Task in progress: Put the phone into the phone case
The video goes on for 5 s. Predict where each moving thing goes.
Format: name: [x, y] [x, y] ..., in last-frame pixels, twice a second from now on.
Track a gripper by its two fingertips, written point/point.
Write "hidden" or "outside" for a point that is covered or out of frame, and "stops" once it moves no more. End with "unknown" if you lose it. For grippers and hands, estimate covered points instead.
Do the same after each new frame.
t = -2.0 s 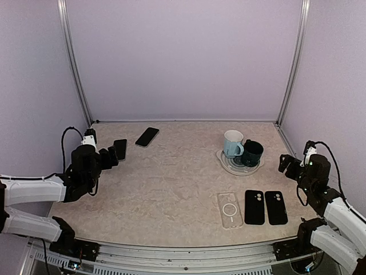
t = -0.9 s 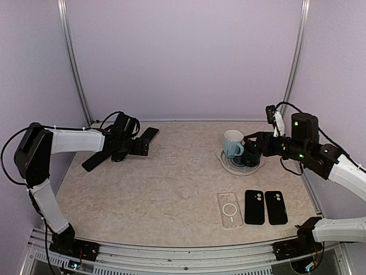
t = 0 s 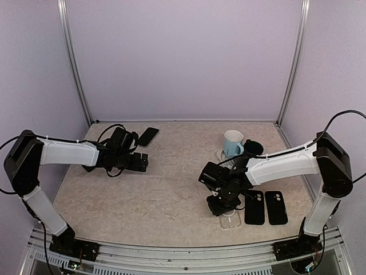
clear phone case: [228, 210] [196, 193] [191, 185] [190, 185] [190, 185] [190, 185] [190, 185] [190, 186] [190, 188] stops
black smartphone: [147, 137] [147, 137] [147, 137] [147, 137] [148, 141] [155, 163] [152, 183] [153, 194] [153, 194] [160, 197] [163, 197]
robot's left gripper: [127, 161]/[147, 163] [126, 151]/[145, 151] [139, 131]/[156, 130] [138, 139]/[154, 140] [140, 140]/[152, 142] [145, 164]/[159, 167] [143, 187]/[158, 192] [139, 188]/[157, 194] [127, 188]/[136, 191] [140, 199]/[149, 202] [134, 188]/[151, 190]
robot's right gripper: [214, 213]/[220, 210] [186, 192]/[186, 192] [175, 187]/[189, 180] [175, 184]/[195, 174] [179, 185]/[199, 175] [186, 181]/[206, 170] [196, 176]/[208, 171] [202, 192]/[209, 190] [199, 193]/[207, 190] [188, 179]/[196, 176] [172, 176]/[186, 170]

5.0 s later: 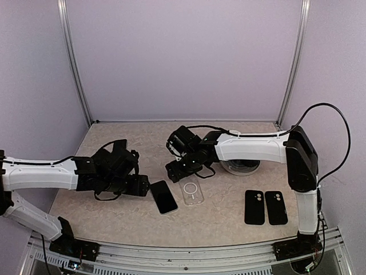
black smartphone: [164, 197] [164, 197] [164, 197] [164, 198] [164, 199] [166, 197] [171, 186] [182, 182] [190, 184] [190, 188] [190, 189]
robot's left gripper: [131, 185]/[150, 186] [104, 167]/[128, 163] [103, 165]/[127, 162] [103, 162]/[126, 160] [104, 163]/[127, 161] [104, 162]/[127, 161] [103, 162]/[126, 160] [106, 163]/[129, 161] stops
robot's right gripper: [169, 177]/[185, 169] [150, 189]/[172, 182] [154, 207]/[176, 197] [154, 202]/[174, 193] [156, 203]/[172, 195] [157, 204]/[172, 196] [153, 189]/[169, 182] [178, 182]/[195, 176] [180, 183]/[197, 178] [182, 189]/[199, 184] [181, 189]/[198, 186]

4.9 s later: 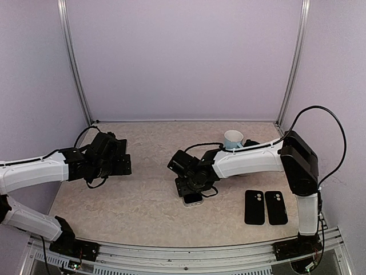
robot's left gripper: [107, 164]/[130, 163] [107, 165]/[130, 164] [116, 166]/[139, 168] [153, 183]/[165, 187] [169, 188]/[175, 191] [170, 188]/[176, 191] [163, 180]/[175, 183] [167, 178]/[179, 180] [174, 179]/[178, 180] [174, 184]/[177, 185] [166, 177]/[173, 178]
robot's right gripper: [181, 189]/[198, 185] [178, 192]/[201, 187] [180, 193]/[203, 187] [200, 190]/[205, 189] [197, 193]/[197, 193] [196, 193]/[196, 193] [197, 174]/[200, 174] [192, 177]/[199, 176] [192, 178]/[194, 177] [194, 180]/[194, 180] [184, 191]/[205, 186]

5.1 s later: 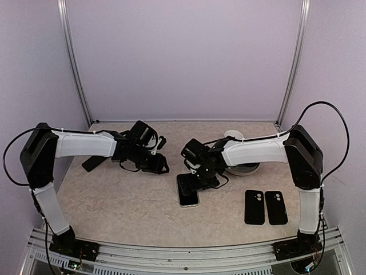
clear phone case: [188, 190] [186, 190] [188, 193] [189, 191] [187, 187] [187, 188] [189, 189] [189, 190] [187, 191] [185, 191] [183, 178]
black smartphone: [188, 190] [186, 190] [188, 192] [189, 190] [187, 187] [187, 187] [189, 188] [189, 189] [187, 191] [185, 191] [183, 178]
robot's left gripper: [160, 170]/[169, 171] [144, 159]/[155, 160] [143, 160]/[155, 161] [158, 169]/[171, 166] [174, 176]/[179, 173] [177, 176]/[178, 175] [186, 174]/[187, 174] [184, 179]/[185, 180] [182, 179]/[183, 181] [181, 182]/[182, 184] [151, 141]/[168, 149]
robot's right gripper: [183, 193]/[204, 187] [174, 194]/[196, 187] [176, 195]/[194, 189] [181, 195]/[197, 187] [178, 191]/[194, 183] [178, 192]/[194, 183] [196, 178]/[210, 167] [195, 189]/[196, 179] [195, 187]/[194, 180] [189, 192]/[189, 191] [187, 164]/[187, 163]

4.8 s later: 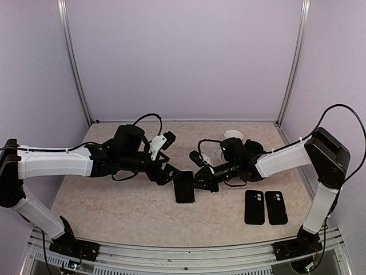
clear phone case: [184, 187] [181, 159] [182, 161] [183, 162] stops
black smartphone: [184, 187] [181, 159] [182, 160] [183, 162] stops
black smartphone: hidden [119, 150] [119, 150] [119, 150] [119, 150] [119, 150] [119, 150] [121, 150] [134, 164] [148, 182] [152, 188]
robot's left gripper: [168, 159]/[181, 173] [131, 141]/[151, 143] [128, 147]/[148, 148] [127, 151]/[147, 153] [126, 149]/[147, 151] [113, 145]/[133, 143] [110, 154]/[129, 152] [115, 155]/[128, 153] [124, 167]/[138, 167] [141, 192]/[157, 195] [140, 199]/[161, 206]
robot's right gripper: [189, 184]/[189, 183] [185, 157]/[185, 157] [182, 153]/[184, 153] [187, 159]/[192, 159] [189, 159]/[198, 158] [187, 147]/[205, 141] [192, 157]/[209, 150] [191, 157]/[209, 150] [195, 159]/[212, 151] [210, 155]/[230, 147] [236, 139]/[259, 133]

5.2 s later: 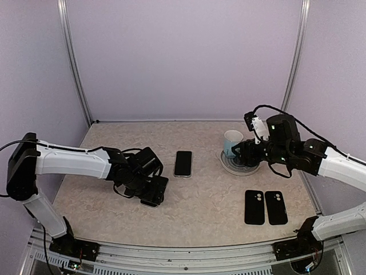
black smartphone: [154, 191] [154, 191] [154, 191] [154, 191] [159, 191] [168, 192] [168, 193] [169, 195] [182, 209] [191, 219] [192, 220]
black phone case: [254, 207] [254, 207] [239, 208] [209, 200] [205, 199] [205, 199] [205, 199] [205, 199] [206, 199] stops
robot's left gripper: [141, 194]/[163, 200] [135, 187]/[156, 189] [135, 191]/[155, 195] [135, 197]/[151, 201] [147, 199]/[162, 204] [159, 202]/[173, 207] [123, 161]/[144, 159] [121, 160]/[142, 159] [120, 164]/[141, 163] stops
robot's right gripper: [233, 149]/[246, 144] [240, 198]/[252, 197] [234, 214]/[234, 213] [194, 204]/[199, 203] [191, 198]/[201, 196] [185, 193]/[204, 189] [158, 187]/[180, 178] [155, 198]/[176, 188] [163, 201]/[178, 193] [182, 223]/[200, 212] [184, 226]/[201, 213]

